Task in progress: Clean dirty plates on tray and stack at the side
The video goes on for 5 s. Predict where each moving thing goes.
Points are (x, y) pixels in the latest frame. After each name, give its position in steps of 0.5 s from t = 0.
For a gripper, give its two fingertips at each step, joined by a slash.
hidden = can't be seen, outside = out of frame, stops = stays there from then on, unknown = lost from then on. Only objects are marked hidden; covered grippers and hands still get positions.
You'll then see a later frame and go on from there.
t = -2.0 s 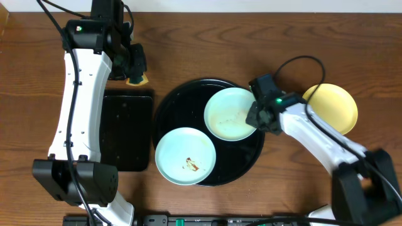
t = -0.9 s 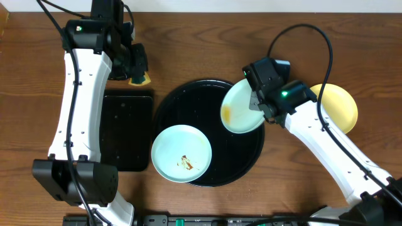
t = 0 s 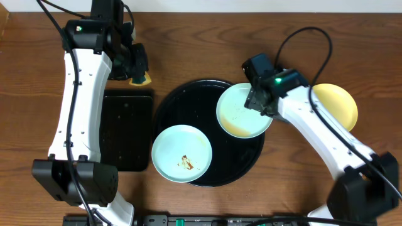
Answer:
robot's right gripper: (257, 102)/(283, 112) (253, 115)/(278, 125) (274, 119)/(287, 126) (273, 115)/(273, 115) (265, 113)/(265, 113) (271, 104)/(271, 104) (258, 104)/(276, 108) (268, 107)/(293, 118) (264, 121)/(281, 129) (265, 122)/(274, 127) (265, 121)/(273, 126)

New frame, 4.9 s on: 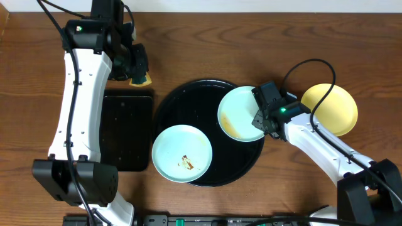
pale green plate with yellow liquid: (244, 114) (242, 114) (241, 115) (239, 116) (239, 111) (240, 107) (242, 104) (242, 98) (241, 88) (244, 82) (245, 80)
robot's right gripper: (265, 121)/(273, 125) (267, 126)/(268, 126) (265, 126)/(265, 126) (266, 126)/(266, 126) (269, 107)/(269, 107) (266, 96)/(266, 96) (270, 94)/(270, 94) (265, 79)/(265, 79) (258, 76)/(258, 76) (254, 71)/(254, 71) (255, 68)/(255, 68)

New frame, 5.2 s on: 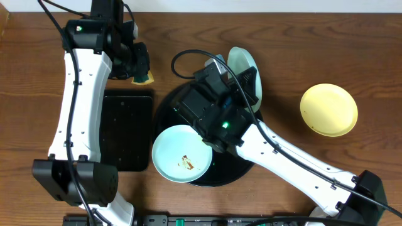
pale green plate with yellow liquid: (244, 79) (261, 83) (295, 88) (314, 91) (319, 96) (325, 103) (330, 110) stops
yellow and green sponge: (143, 77) (143, 77) (143, 77) (143, 77) (141, 77) (137, 78) (134, 78) (100, 92) (107, 102) (118, 115) (124, 124)
robot's left gripper: (144, 59)/(153, 58) (144, 59)/(153, 58) (144, 59)/(153, 58) (144, 59)/(153, 58) (144, 61)/(153, 59) (143, 61)/(153, 59) (135, 60)/(142, 59) (99, 75)/(105, 72) (104, 85)/(108, 83) (120, 104)/(122, 103) (125, 112)/(127, 112)
robot's right gripper: (254, 69)/(254, 69) (274, 70)/(274, 70) (324, 73)/(324, 73) (348, 81)/(348, 81) (349, 100)/(349, 100) (362, 110)/(362, 110) (288, 95)/(318, 101) (229, 120)/(251, 118) (189, 152)/(212, 147) (196, 165)/(219, 161) (199, 162)/(211, 161)

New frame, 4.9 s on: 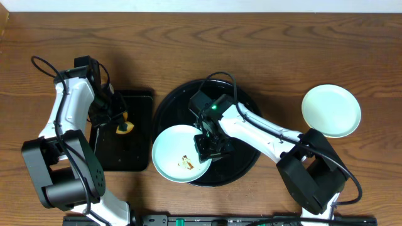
pale green plate with brown stain: (182, 153) (182, 155) (181, 156) (182, 151) (187, 139) (198, 129) (203, 125) (203, 125) (204, 125) (205, 125) (208, 125)
yellow and green sponge: (124, 124) (124, 124) (125, 124) (125, 124) (127, 126) (128, 130) (136, 127) (146, 115) (180, 119) (213, 128) (220, 134)
round black tray: (209, 132) (208, 132) (208, 132) (208, 132) (209, 131) (213, 129) stops
robot's left gripper: (125, 112)/(126, 112) (125, 112)/(127, 112) (126, 112)/(127, 111) (126, 112)/(127, 112) (127, 112)/(128, 111) (126, 113)/(127, 113) (137, 118)/(138, 117) (140, 105)/(141, 104) (188, 112)/(189, 112) (219, 124)/(220, 124) (230, 124)/(231, 124)
robot's right gripper: (200, 163)/(212, 161) (198, 169)/(215, 168) (202, 158)/(212, 158) (204, 150)/(204, 150) (226, 133)/(226, 133) (231, 129)/(231, 129) (231, 130)/(231, 130) (231, 130)/(231, 130) (231, 130)/(231, 130) (234, 130)/(234, 130) (236, 131)/(236, 131)

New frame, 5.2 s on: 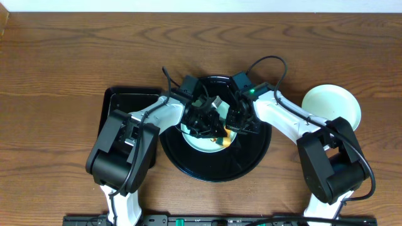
yellow and green sponge: (223, 137) (206, 133) (200, 127) (217, 126) (219, 120) (216, 116) (213, 114) (214, 115) (220, 126) (216, 131) (203, 130)
robot's left gripper: (232, 130)/(233, 130) (218, 131)/(219, 131) (201, 125)/(203, 124) (225, 125)/(226, 124) (225, 118)/(226, 118) (201, 109)/(202, 109) (205, 114)/(206, 113) (219, 110)/(220, 110) (227, 121)/(228, 121) (227, 127)/(228, 127) (209, 132)/(210, 132)

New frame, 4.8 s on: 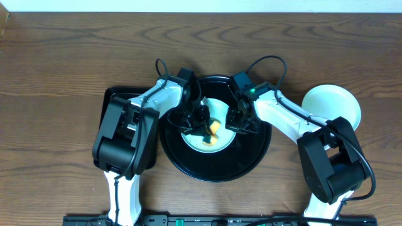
pale green plate with brown stain: (208, 126) (201, 123) (198, 122) (198, 122) (202, 122) (205, 122) (210, 121) (218, 120) (222, 120) (217, 119) (211, 118)
yellow and green sponge: (212, 133) (189, 125) (179, 122) (173, 121) (162, 116) (151, 111) (142, 109) (137, 109) (128, 110) stops
round black tray: (215, 128) (209, 125) (206, 124) (205, 123) stops
rectangular black tray: (129, 127) (123, 127) (120, 127) stops
robot's left gripper: (216, 129)/(217, 129) (202, 130)/(203, 130) (180, 114)/(182, 114) (180, 110)/(181, 110) (163, 97)/(165, 97) (159, 94)/(160, 94) (146, 97)/(147, 97) (146, 96)/(148, 96) (130, 97)/(132, 96) stops
robot's right gripper: (236, 131)/(236, 131) (230, 130)/(230, 130) (228, 130)/(228, 130) (228, 130)/(228, 130) (233, 131)/(242, 133) (235, 128)/(243, 129) (239, 123)/(239, 123) (257, 98)/(264, 99) (234, 123)/(260, 129) (236, 125)/(236, 125) (253, 115)/(253, 115)

